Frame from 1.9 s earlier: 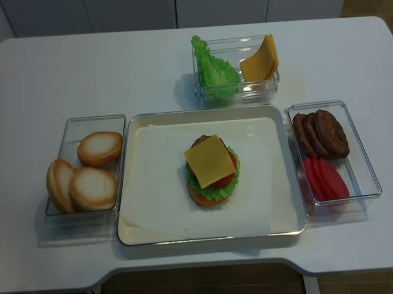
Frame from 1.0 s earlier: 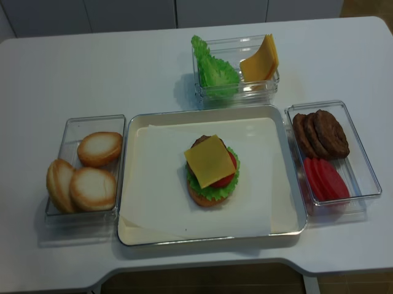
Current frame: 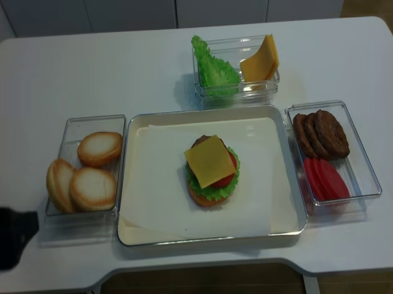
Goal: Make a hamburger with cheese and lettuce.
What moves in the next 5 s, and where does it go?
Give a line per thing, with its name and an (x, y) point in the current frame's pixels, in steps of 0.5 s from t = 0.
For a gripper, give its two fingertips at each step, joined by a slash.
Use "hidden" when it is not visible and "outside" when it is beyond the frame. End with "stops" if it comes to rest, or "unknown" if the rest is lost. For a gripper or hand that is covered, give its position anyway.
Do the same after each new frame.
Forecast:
sesame top bun: (62, 186) (62, 186) (62, 186) (62, 186) (62, 186) (62, 186) (62, 187) (62, 187) (62, 184) (62, 180) (56, 177)
black robot gripper: (20, 246)/(36, 228) (40, 203)/(56, 195) (52, 177)/(69, 176) (53, 176)/(69, 175) (54, 177)/(70, 177) (57, 181)/(70, 172) (61, 183)/(70, 160) (60, 184)/(70, 161) (59, 179)/(68, 157) (58, 175)/(67, 152) (50, 170)/(61, 150)

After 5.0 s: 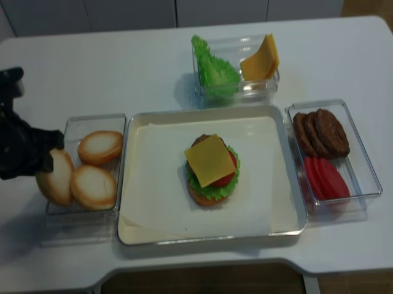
sesame top bun: (55, 177) (50, 177) (46, 178) (58, 168) (76, 158) (108, 143) (142, 131) (176, 126) (210, 120) (209, 135) (203, 139)
black robot gripper: (50, 170)/(61, 149) (43, 170)/(54, 150) (40, 171)/(49, 152) (63, 160)/(61, 149) (90, 158)/(79, 146) (123, 165)/(111, 144) (150, 152)/(144, 138) (170, 118)/(173, 129) (191, 84)/(203, 121) (202, 102)/(206, 135) (206, 116)/(205, 144)

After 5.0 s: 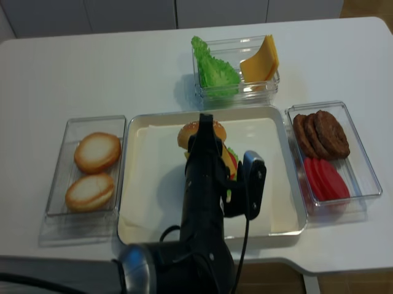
sesame top bun: (202, 139) (208, 150) (208, 150) (209, 152) (209, 153) (209, 153) (209, 153) (209, 155) (211, 159) (209, 160) (210, 162)
black robot gripper: (206, 116)/(205, 144) (215, 134)/(212, 160) (213, 136)/(211, 162) (212, 138)/(211, 164) (212, 138)/(211, 164) (212, 138)/(211, 164) (212, 137)/(211, 165) (213, 136)/(212, 168) (217, 140)/(215, 173) (213, 135)/(213, 167) (212, 136)/(215, 163)

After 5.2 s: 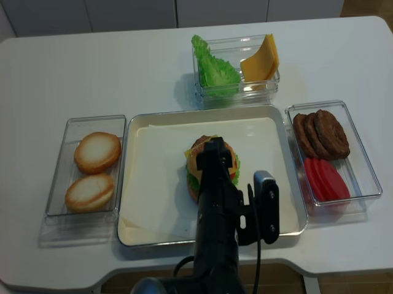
black robot gripper: (214, 140)/(218, 164) (213, 143)/(222, 160) (212, 144)/(224, 155) (202, 137)/(219, 140) (184, 122)/(209, 121) (148, 109)/(175, 114) (133, 119)/(151, 119) (156, 161)/(150, 138) (119, 156)/(115, 137) (81, 164)/(80, 139) (50, 183)/(47, 158)

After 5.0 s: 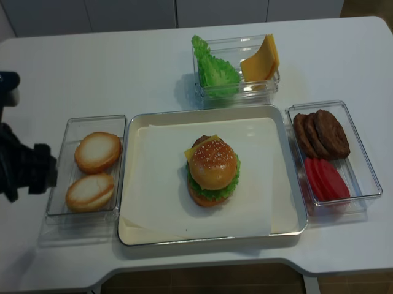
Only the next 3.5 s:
black robot gripper: (52, 183)/(49, 156) (27, 194)/(28, 180) outside outside outside outside outside outside

